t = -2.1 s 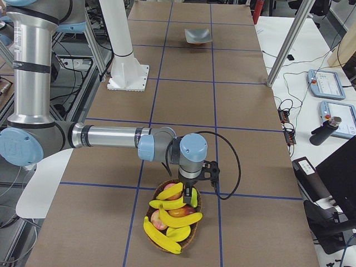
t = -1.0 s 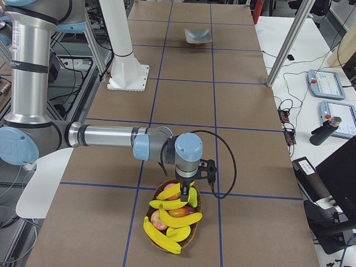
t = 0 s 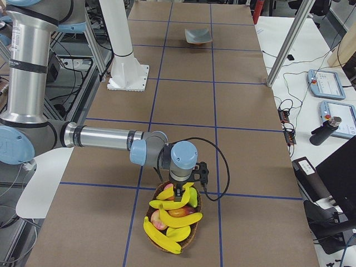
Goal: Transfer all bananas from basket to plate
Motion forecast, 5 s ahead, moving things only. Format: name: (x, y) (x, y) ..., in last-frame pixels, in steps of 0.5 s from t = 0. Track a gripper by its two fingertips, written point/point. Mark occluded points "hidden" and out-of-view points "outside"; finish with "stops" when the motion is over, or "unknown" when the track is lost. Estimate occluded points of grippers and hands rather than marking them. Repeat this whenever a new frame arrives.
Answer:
yellow banana: (174, 190) (174, 190) (174, 190) (174, 190) (173, 189) (173, 188) (173, 186) (183, 165) (194, 144) (198, 117) (200, 88)
robot's left gripper: outside/(197, 0) outside/(197, 1) outside/(197, 1) outside/(197, 1) outside/(197, 1) outside/(197, 1) outside/(197, 1) outside/(197, 1) outside/(202, 1) (210, 3)/(209, 8) (217, 7)/(219, 11)
robot's right gripper: (174, 177)/(175, 196) (169, 180)/(172, 199) (167, 182)/(171, 200) (170, 184)/(172, 196) (172, 186)/(175, 196) (173, 185)/(175, 194) (171, 181)/(174, 189) (170, 171)/(172, 180) (185, 146)/(188, 155) (200, 114)/(202, 122) (199, 84)/(200, 91)

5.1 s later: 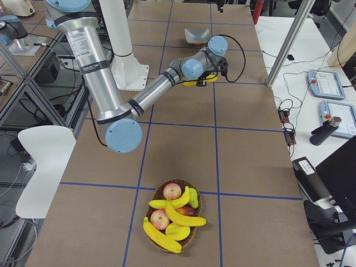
yellow banana: (200, 81) (199, 69) (199, 56) (197, 54) (195, 53) (193, 51) (192, 50) (191, 50) (191, 49) (191, 49) (193, 46)
robot's left gripper: (218, 9)/(220, 12) (216, 20)/(220, 19) (206, 32)/(211, 28) (199, 36)/(205, 30) (197, 41)/(202, 35) (198, 45)/(203, 40) (198, 48)/(203, 43) (197, 50)/(202, 46) (195, 52)/(199, 49) stops
robot's right gripper: (197, 78)/(198, 86) (192, 65)/(193, 72) (194, 55)/(195, 62) (191, 50)/(193, 57) (191, 49)/(192, 56) (189, 48)/(190, 55) (188, 47)/(189, 54) (187, 46)/(188, 53) (187, 46)/(188, 52) (187, 46)/(188, 52) (187, 40)/(188, 53)

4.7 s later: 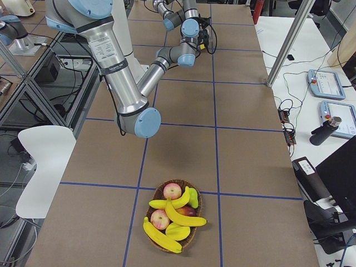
yellow banana: (191, 49) (194, 44) (196, 38) (197, 34) (197, 31) (197, 29) (198, 29) (199, 30) (199, 32) (200, 35) (201, 36)
robot's left gripper: (196, 53)/(198, 51) (196, 53)/(199, 51) (203, 46)/(207, 45) (203, 35)/(206, 35) (199, 31)/(201, 33) (200, 27)/(202, 30) (202, 26)/(203, 30) (202, 28)/(203, 32) (204, 24)/(206, 33) (208, 16)/(211, 25) (209, 14)/(211, 22)
robot's right gripper: (188, 45)/(189, 52) (188, 38)/(189, 53) (192, 40)/(192, 56) (199, 47)/(198, 64) (200, 51)/(199, 67) (202, 52)/(200, 69) (203, 55)/(202, 71) (204, 56)/(202, 72) (205, 56)/(203, 73) (210, 71)/(209, 88) (221, 107)/(219, 125)

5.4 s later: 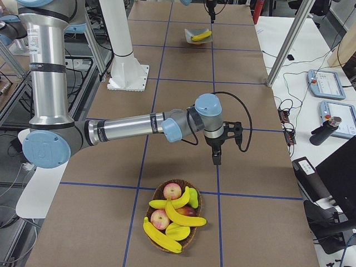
curved yellow banana: (183, 218) (183, 218) (183, 218) (183, 218) (183, 219) (183, 219) (182, 220) (182, 220) (181, 218) (180, 216) (192, 198)
robot's right gripper: (220, 142)/(220, 160) (209, 175)/(210, 194) (201, 195)/(200, 216) (184, 204)/(180, 225) (182, 206)/(178, 226) (180, 207)/(176, 225) (177, 208)/(173, 226) (176, 208)/(172, 226) (174, 210)/(170, 227) (175, 213)/(173, 223) (179, 209)/(177, 219)

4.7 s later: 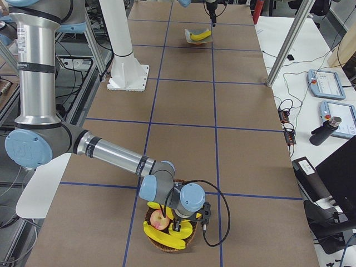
curved yellow banana: (180, 215) (200, 187) (220, 159) (240, 131) (233, 99) (222, 81) (211, 69) (200, 56) (195, 51) stops
robot's left gripper: (211, 18)/(213, 25) (211, 18)/(213, 25) (211, 18)/(213, 26) (211, 18)/(213, 25) (212, 21)/(215, 26) (211, 27)/(215, 28) (206, 32)/(211, 30) (202, 36)/(206, 33) (200, 39)/(205, 35) (199, 43)/(204, 39) (198, 44)/(203, 41)
robot's right gripper: (177, 211)/(175, 221) (181, 209)/(179, 219) (199, 196)/(198, 207) (233, 144)/(235, 153) (224, 93)/(224, 100) (206, 70)/(206, 77) (196, 60)/(196, 66) (189, 51)/(189, 58) (187, 48)/(187, 55) stops

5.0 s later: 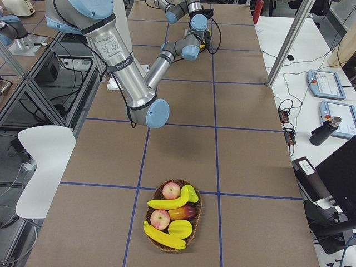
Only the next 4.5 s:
curved yellow banana: (195, 50) (195, 50) (195, 50) (194, 50) (194, 49) (195, 49) (195, 48) (196, 44) (197, 40) (198, 37)
robot's left gripper: (198, 44)/(204, 40) (197, 47)/(202, 44) (196, 48)/(201, 45) (197, 48)/(200, 47) (197, 49)/(200, 47) (197, 49)/(200, 47) (199, 51)/(202, 50) (202, 46)/(205, 46) (204, 36)/(206, 37) (203, 33)/(205, 35)
robot's right gripper: (186, 47)/(186, 54) (186, 47)/(186, 54) (186, 47)/(186, 54) (186, 47)/(186, 54) (186, 47)/(186, 54) (186, 42)/(187, 56) (189, 39)/(189, 53) (193, 44)/(192, 59) (197, 51)/(196, 66) (198, 54)/(197, 68)

